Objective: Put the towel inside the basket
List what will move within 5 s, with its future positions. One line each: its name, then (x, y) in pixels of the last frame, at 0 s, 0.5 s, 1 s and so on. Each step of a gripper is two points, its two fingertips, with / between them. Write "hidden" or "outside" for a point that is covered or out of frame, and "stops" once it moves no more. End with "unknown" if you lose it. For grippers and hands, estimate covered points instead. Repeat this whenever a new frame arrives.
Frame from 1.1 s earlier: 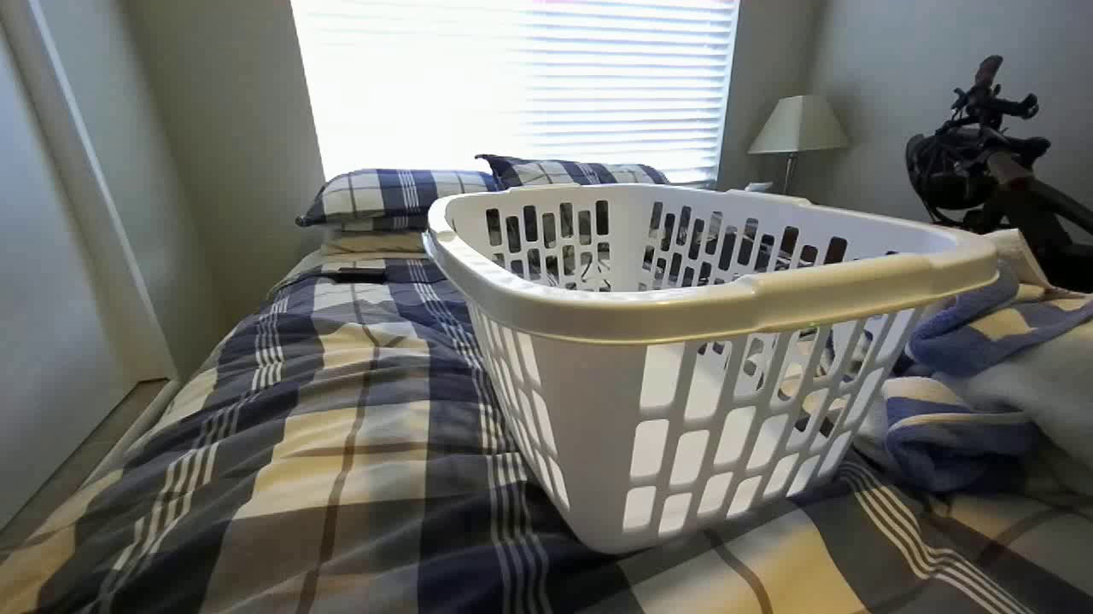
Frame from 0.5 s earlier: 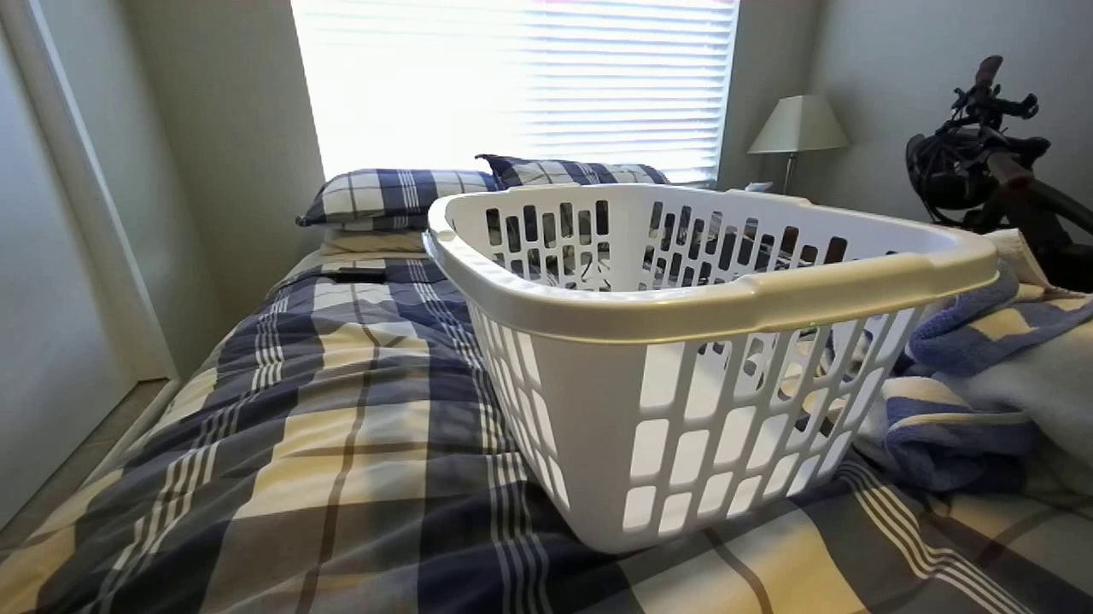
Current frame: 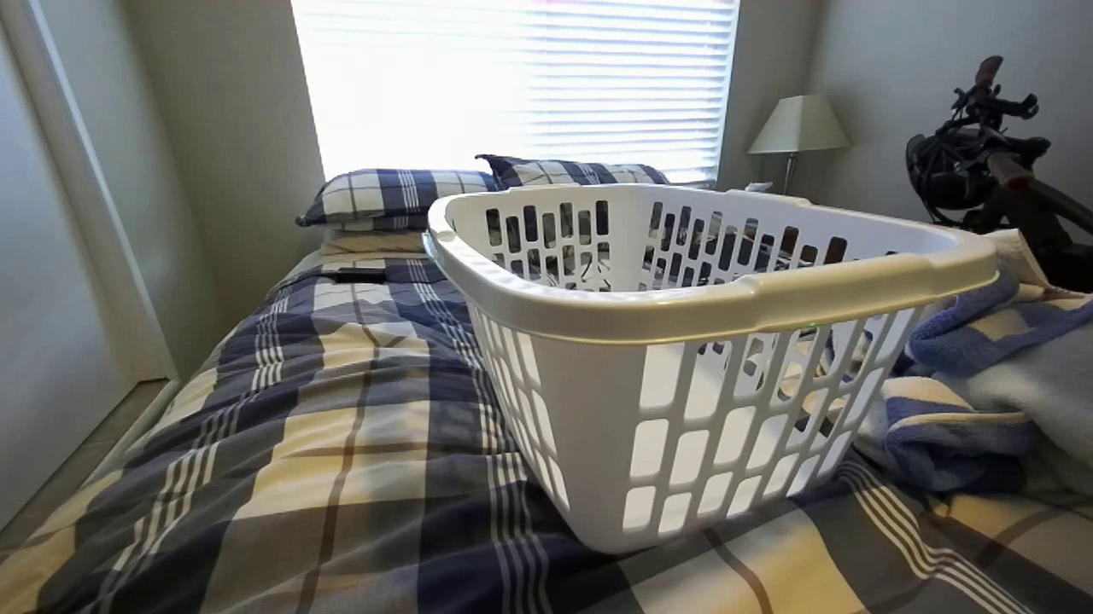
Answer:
white towel with dark stripes: (977, 283) (977, 283) (977, 283) (977, 283) (977, 283) (977, 283) (972, 282) (937, 256) (840, 145) (764, 99) (697, 176)
gripper: outside outside (1050, 197)/(1036, 208) (1029, 203)/(1015, 214) (1020, 210)/(1003, 222) (1009, 233)/(993, 245) (999, 245)/(994, 249) (958, 210)/(957, 210) (866, 55)/(865, 55) outside outside

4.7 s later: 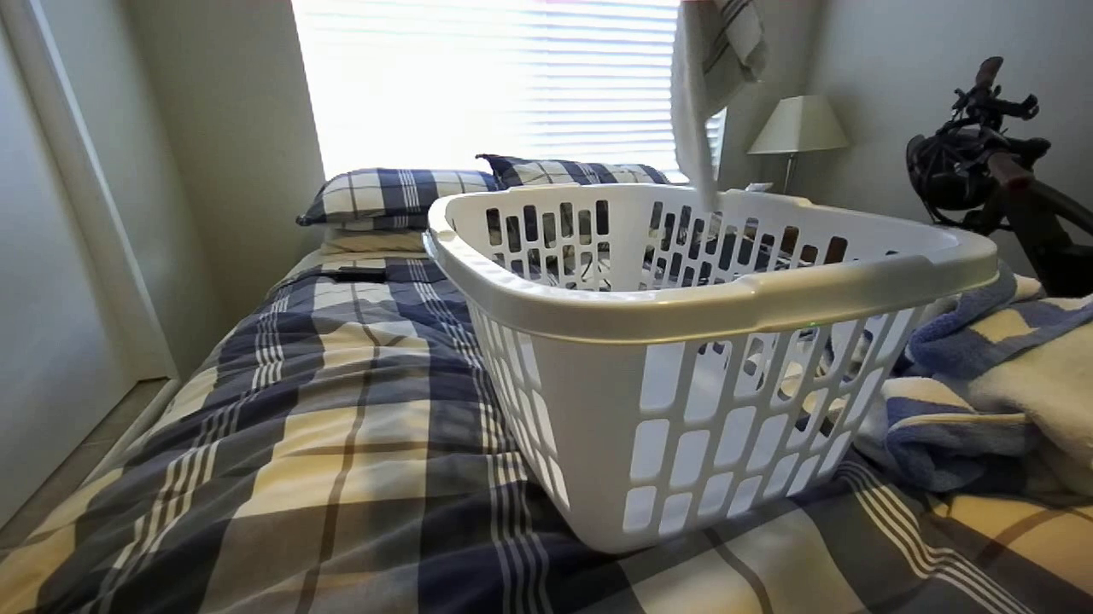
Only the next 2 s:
white towel with dark stripes: (710, 72) (685, 268) (669, 385) stops
gripper: outside (654, 78)/(647, 87) (743, 115)/(735, 133) (893, 38)/(894, 44) (1065, 1)/outside

